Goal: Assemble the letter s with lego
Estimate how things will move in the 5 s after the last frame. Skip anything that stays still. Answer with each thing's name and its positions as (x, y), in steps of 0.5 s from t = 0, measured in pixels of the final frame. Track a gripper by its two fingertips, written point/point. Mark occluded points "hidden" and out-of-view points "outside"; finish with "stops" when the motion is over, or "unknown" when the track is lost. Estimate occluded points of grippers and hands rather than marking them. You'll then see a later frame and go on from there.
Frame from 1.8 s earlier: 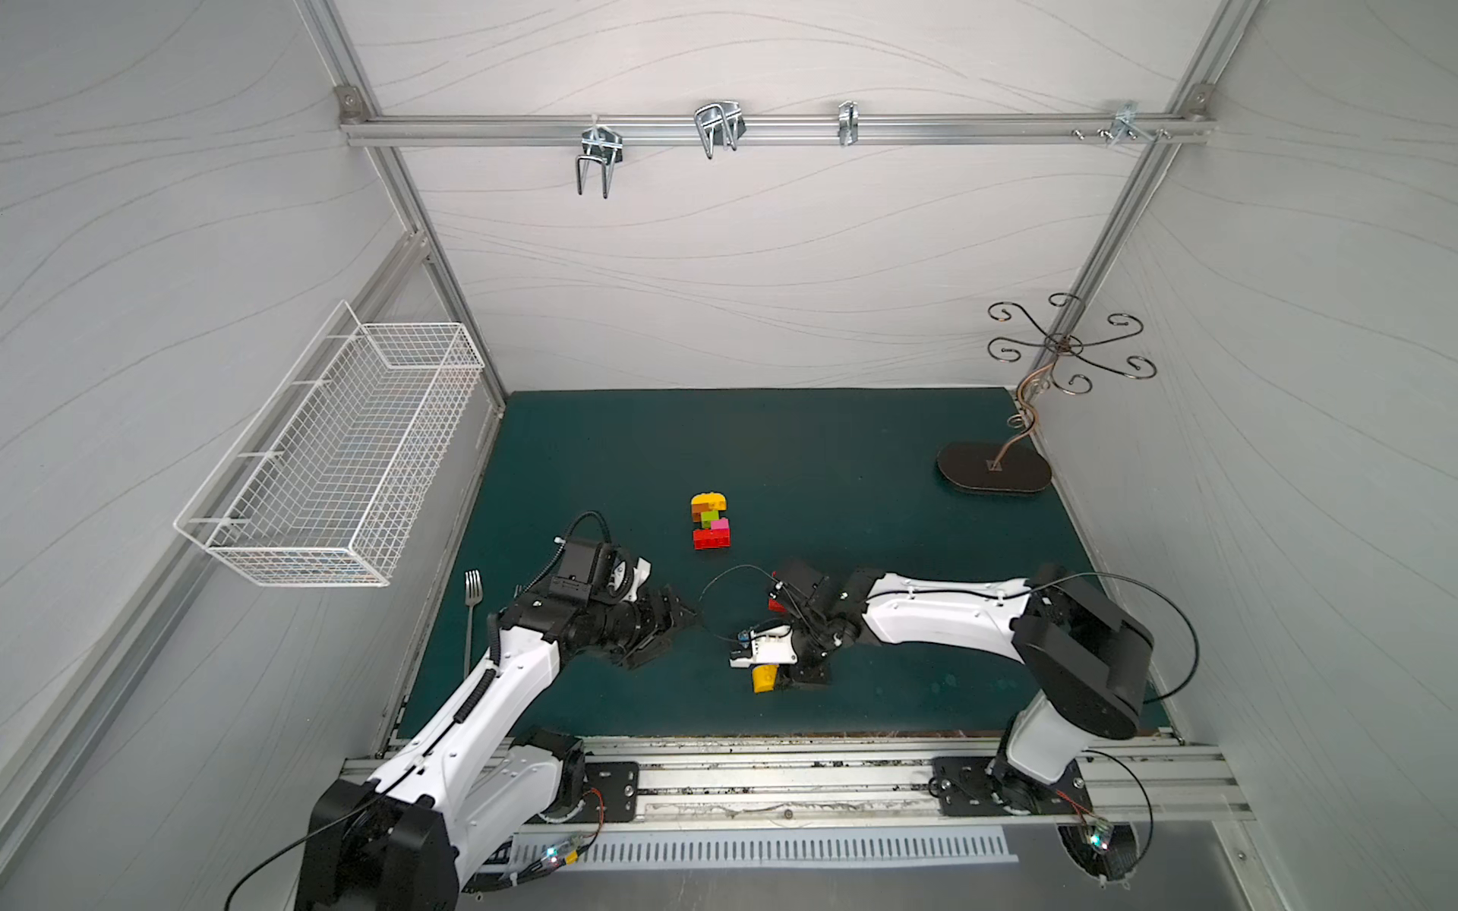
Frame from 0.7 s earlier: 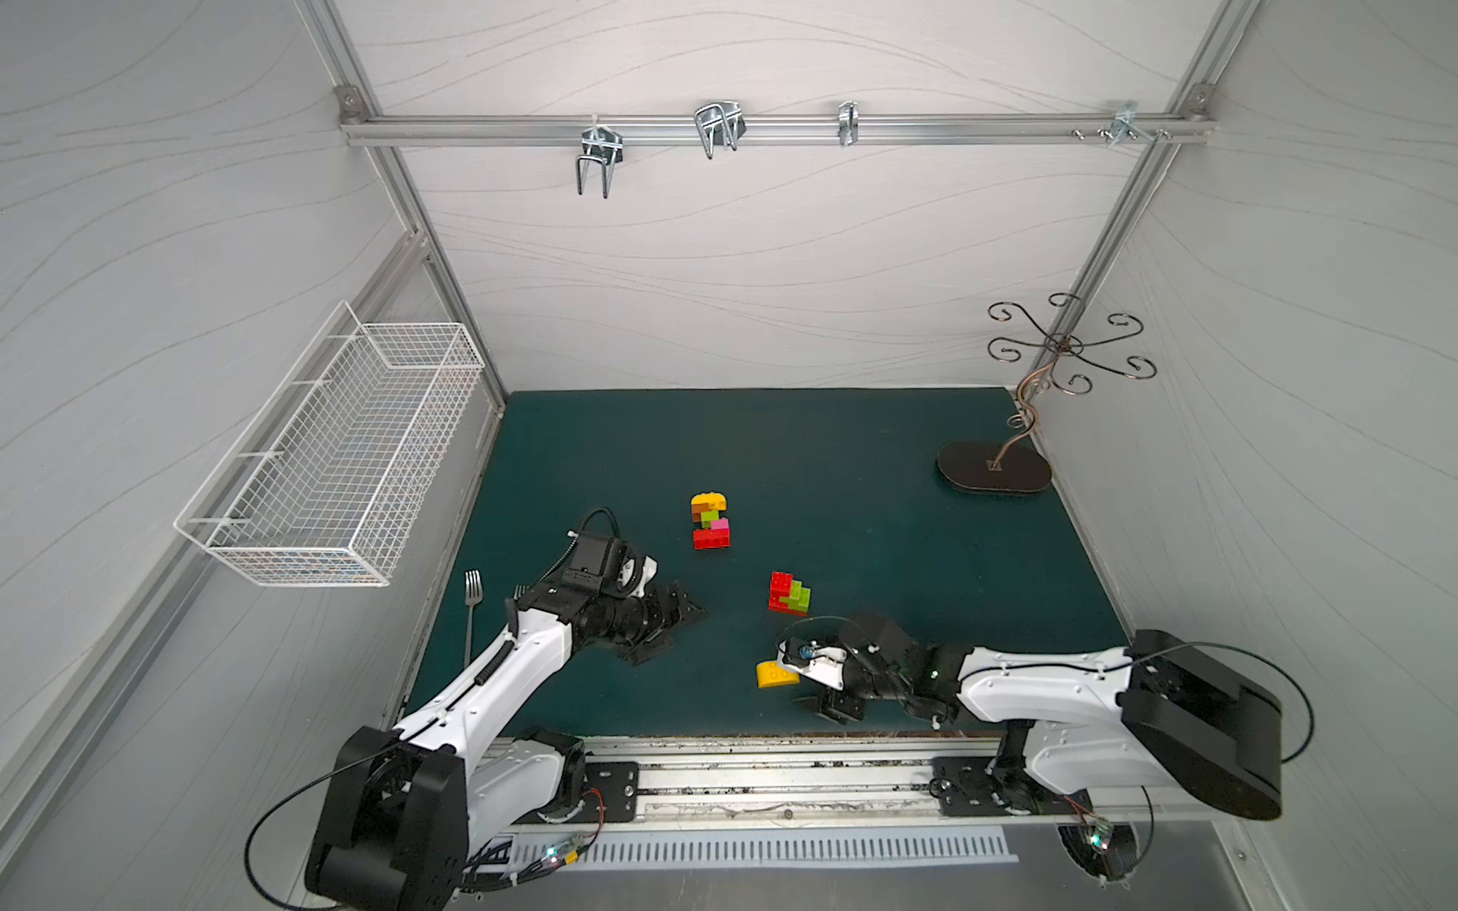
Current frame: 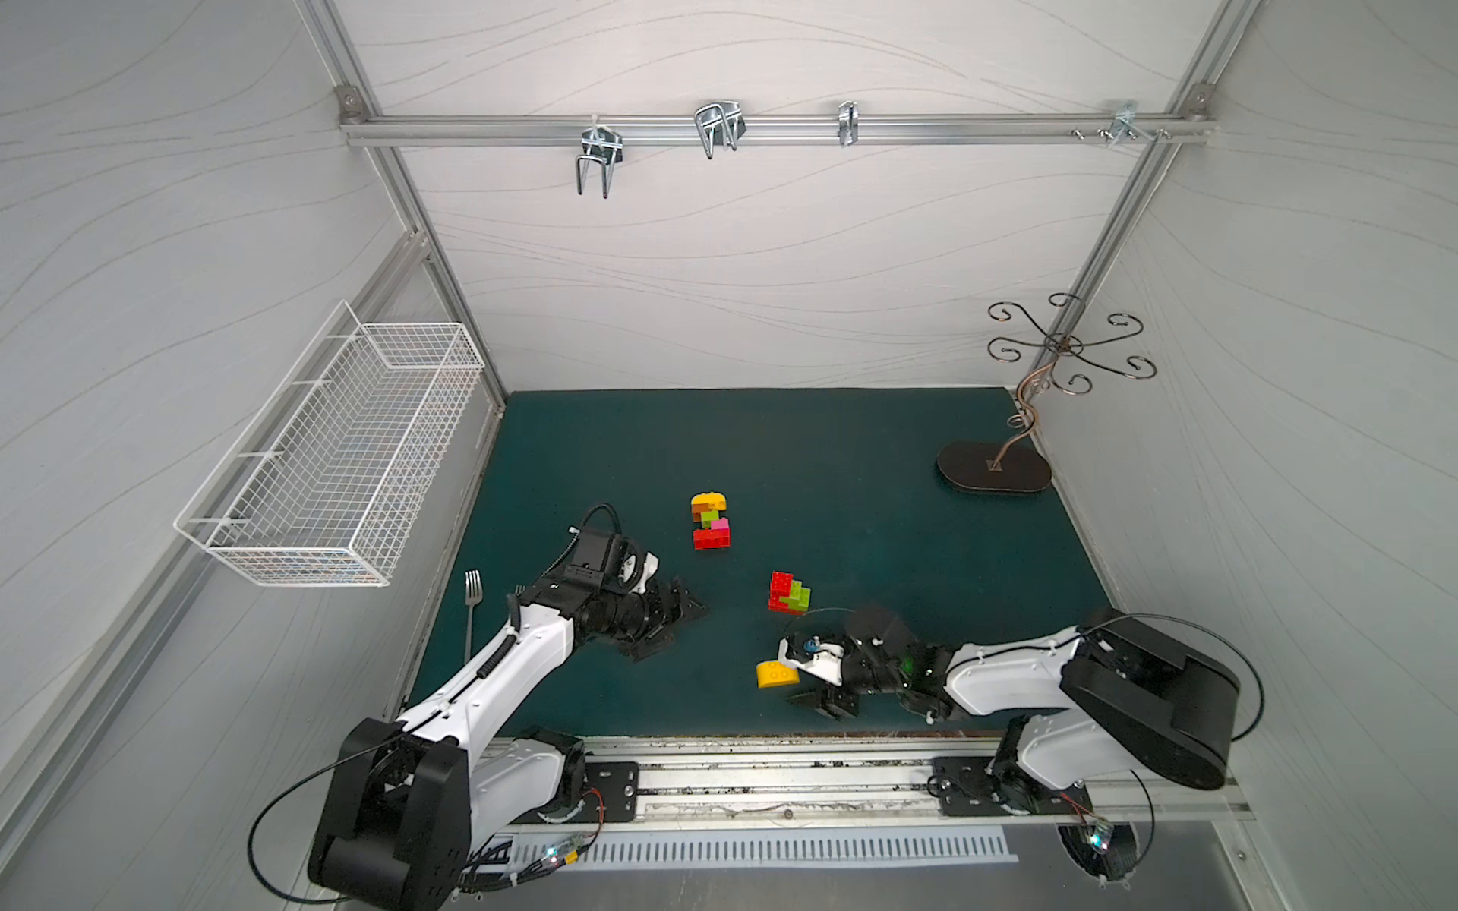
yellow lego brick: (777, 674) (775, 678) (776, 668) (794, 598) (796, 575) stops
left gripper: (706, 606)/(672, 638) (708, 602)/(674, 636) (708, 598)/(676, 630) (736, 568)/(709, 596) (762, 558)/(742, 589) (780, 566)/(766, 594) (791, 573)/(776, 594) stops
right gripper: (791, 665)/(786, 697) (791, 667)/(788, 693) (794, 660)/(794, 681) (812, 595)/(809, 615) (814, 571)/(810, 591) stops

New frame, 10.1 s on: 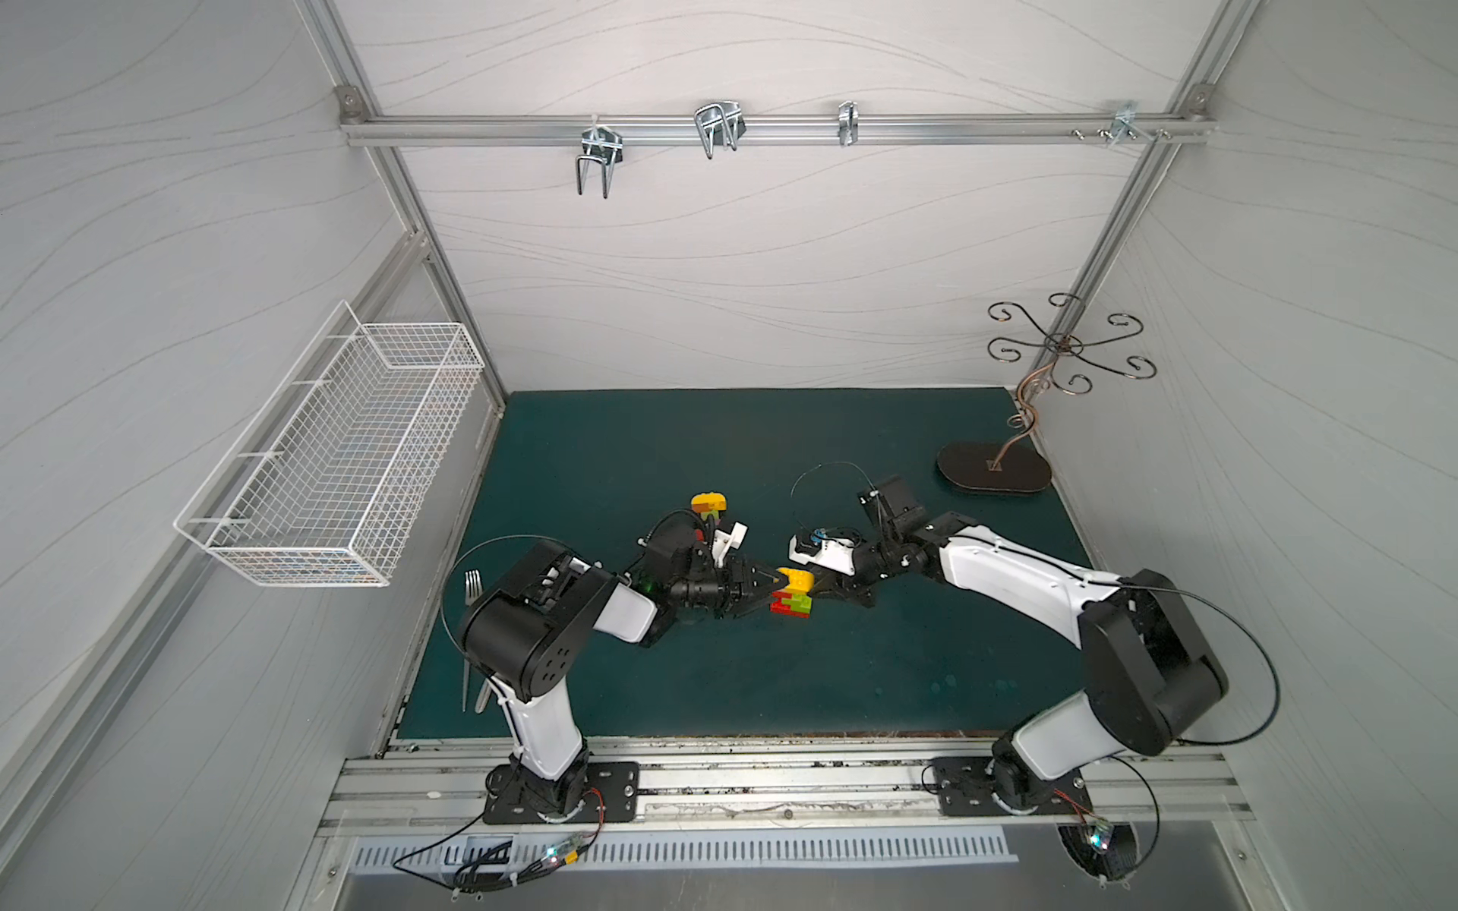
left gripper: (788, 581)/(774, 597) (788, 583)/(774, 599) (788, 583)/(774, 601) (775, 569)/(758, 591) (754, 547)/(730, 575) (739, 547)/(713, 577) (725, 553)/(698, 585) stops
right gripper: (811, 574)/(806, 594) (813, 574)/(809, 594) (815, 576)/(810, 598) (825, 581)/(817, 608) (840, 588)/(827, 623) (834, 597)/(818, 630) (822, 607)/(803, 636) (813, 612)/(790, 639) (807, 611)/(783, 638) (805, 607)/(789, 632) (810, 600)/(800, 624)

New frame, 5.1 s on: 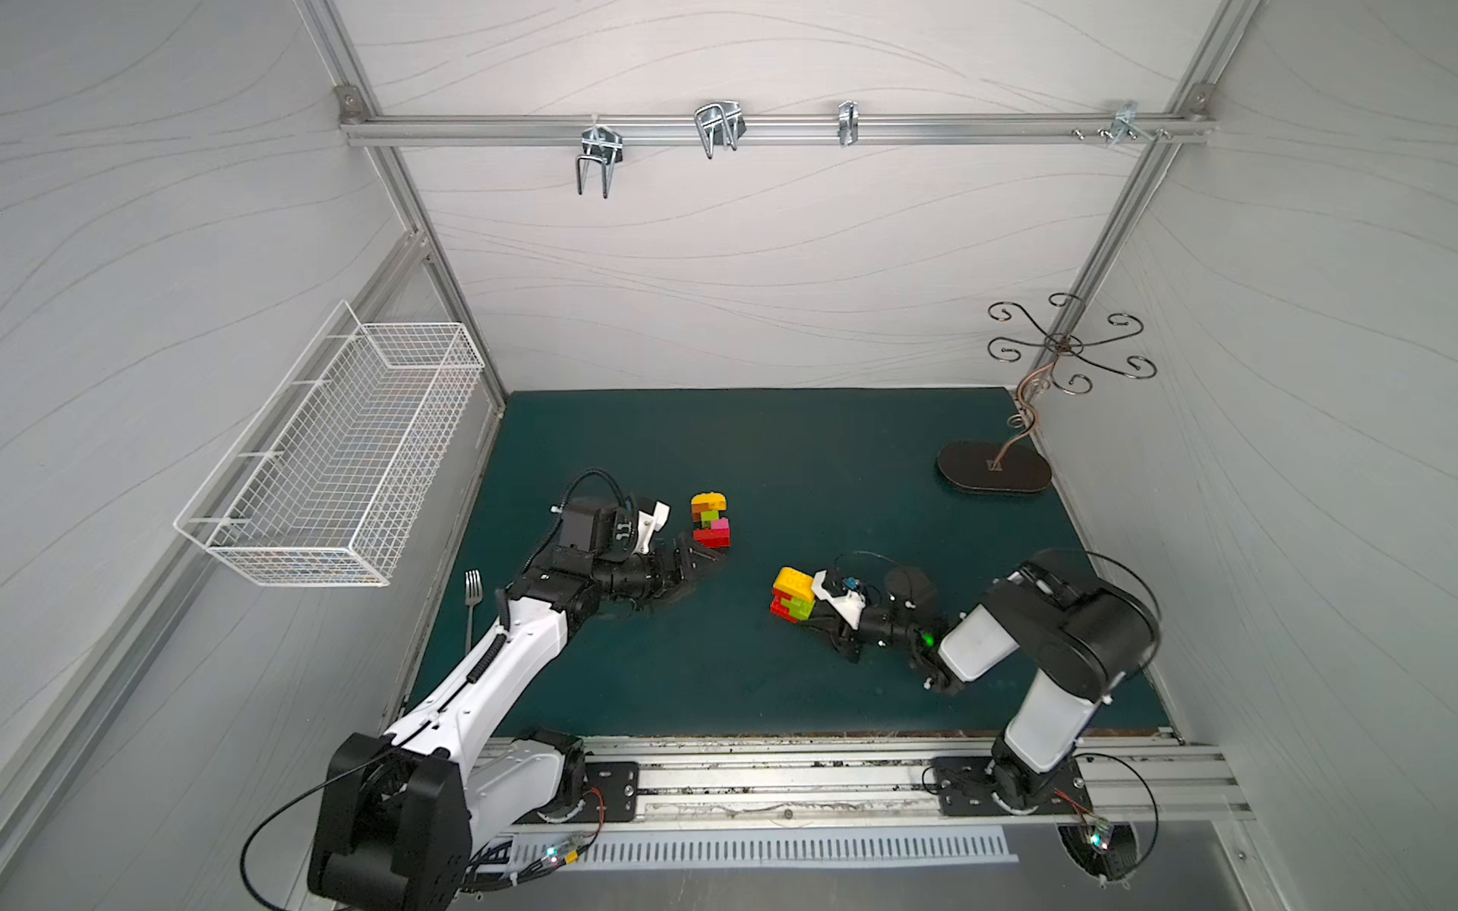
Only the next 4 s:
yellow lego brick: (795, 583) (789, 556) (783, 528) (777, 501) stops
red and green lego assembly: (791, 601) (785, 578) (780, 554) (774, 531) stops
left gripper: (718, 556)/(690, 588) (716, 556)/(689, 588) (715, 556)/(687, 588) (713, 556)/(686, 588) (714, 554)/(687, 586) (706, 553)/(681, 583) (661, 549)/(645, 573) (621, 547)/(606, 561) (597, 549)/(569, 549)
right gripper: (811, 599)/(802, 622) (803, 573)/(795, 595) (796, 547)/(788, 569) (788, 522)/(781, 542) (791, 523)/(783, 542) (805, 523)/(797, 542) (864, 518)/(866, 542) (903, 515)/(909, 543) (909, 517)/(914, 544)

